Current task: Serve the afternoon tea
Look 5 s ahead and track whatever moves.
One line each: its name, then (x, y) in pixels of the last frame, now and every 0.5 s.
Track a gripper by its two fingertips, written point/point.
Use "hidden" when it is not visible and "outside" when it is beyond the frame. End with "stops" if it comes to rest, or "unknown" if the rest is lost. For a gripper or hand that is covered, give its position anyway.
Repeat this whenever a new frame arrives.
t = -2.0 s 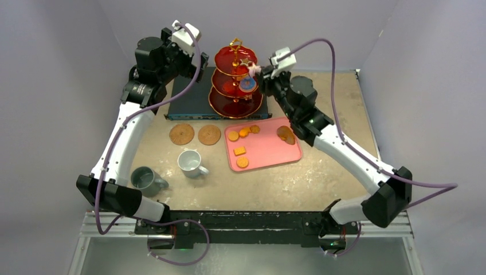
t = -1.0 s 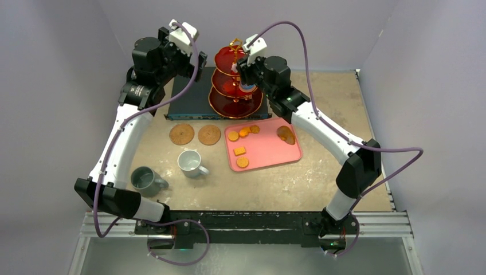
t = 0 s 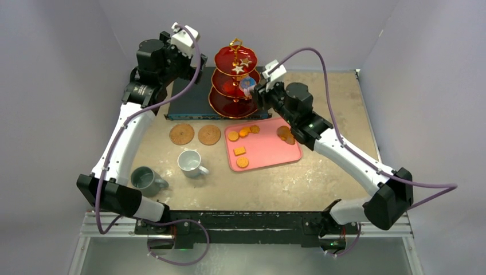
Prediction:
rectangular yellow biscuit: (240, 151) (240, 151) (240, 151) (240, 151) (240, 151) (240, 151) (241, 150) (230, 101) (228, 60) (225, 66) (225, 66)
robot's left gripper: (180, 50)/(204, 65) (175, 61)/(198, 72) (174, 67)/(197, 77) (174, 66)/(197, 76) (174, 66)/(197, 76) (174, 65)/(197, 74) (173, 64)/(197, 74) (173, 64)/(197, 73) (170, 62)/(195, 72) stops
robot's right gripper: (251, 90)/(260, 84) (243, 126)/(252, 119) (238, 143)/(246, 136) (237, 146)/(246, 138) (237, 148)/(247, 141) (236, 147)/(244, 141) (238, 145)/(246, 140) (228, 98)/(238, 92) (227, 52)/(237, 46) (226, 59)/(236, 53) (223, 61)/(233, 55)

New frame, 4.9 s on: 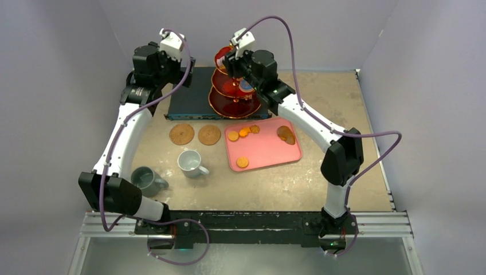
round golden biscuit: (242, 163) (242, 163) (242, 163) (242, 163) (242, 163) (242, 163) (242, 163) (242, 163) (242, 163) (242, 159) (240, 97)
robot's right gripper: (223, 60)/(233, 54) (222, 60)/(235, 53) (232, 66)/(244, 58) (237, 125)/(247, 116) (242, 149)/(251, 141) (240, 154)/(249, 146) (240, 157)/(249, 149) (240, 159)/(249, 152) (239, 160)/(248, 152) (242, 158)/(250, 152) (239, 97)/(249, 91)

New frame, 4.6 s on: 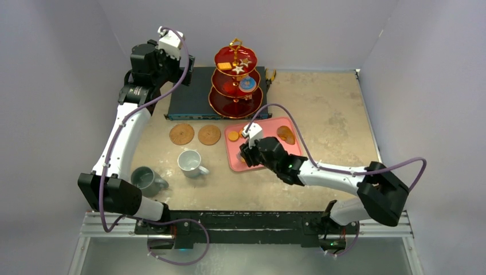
round golden biscuit: (242, 158) (239, 76) (237, 45) (234, 40) (225, 43) (223, 44) (223, 46) (223, 47) hidden hidden (234, 49)
robot's right gripper: (241, 153)/(249, 146) (241, 71)/(251, 65) (238, 39)/(249, 33) (236, 36)/(246, 30) (227, 41)/(237, 34) (215, 37)/(225, 30) (215, 39)/(225, 32) (221, 41)/(231, 35) (221, 43)/(232, 36) (222, 40)/(233, 32) (228, 33)/(241, 24)

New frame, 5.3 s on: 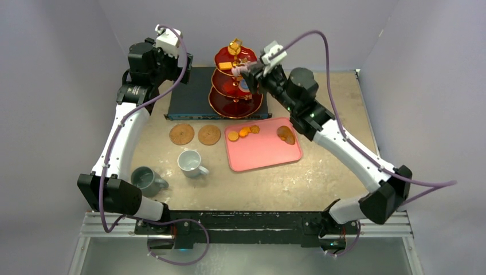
bright orange cookie: (244, 132) (244, 132) hidden hidden hidden (244, 132) (244, 132) (244, 132) hidden hidden (240, 100)
robot's right gripper: (242, 70)/(253, 62) (244, 121)/(253, 114) (238, 130)/(247, 123) (240, 131)/(249, 125) (242, 130)/(249, 126) (248, 128)/(254, 125) (247, 126)/(253, 124) (244, 126)/(253, 122) (241, 129)/(251, 124) (245, 130)/(252, 127) (248, 117)/(256, 114)

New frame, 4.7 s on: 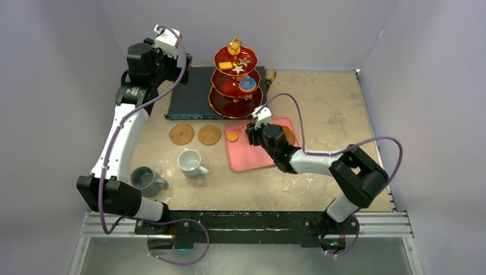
bright orange cookie: hidden (240, 100) (230, 93) (232, 88) (232, 86) (232, 91) stops
robot's right gripper: (246, 129)/(254, 126) (244, 107)/(252, 103) (230, 96)/(238, 92) (232, 89)/(240, 85) (231, 85)/(239, 81) (231, 86)/(240, 81) (232, 107)/(241, 100) (234, 133)/(242, 127) (233, 138)/(241, 131) (231, 137)/(240, 130) (230, 135)/(238, 129)

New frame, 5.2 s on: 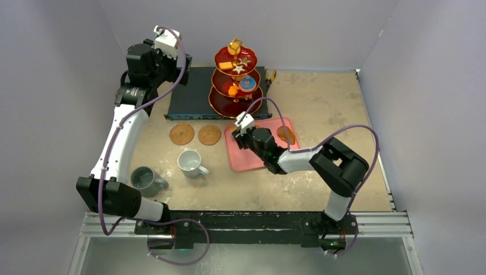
round golden biscuit: (232, 132) (230, 112) stops
small brown cookie: (256, 130) hidden hidden hidden hidden (256, 130) hidden hidden hidden (251, 114) (247, 109)
robot's right gripper: (233, 133)/(241, 127) (231, 111)/(239, 106) (229, 109)/(237, 104) (229, 110)/(238, 105) (230, 108)/(240, 103) (246, 120)/(256, 115) (253, 128)/(263, 124) (254, 129)/(264, 125) (256, 126)/(262, 124) (251, 109)/(257, 106) (247, 108)/(255, 105)

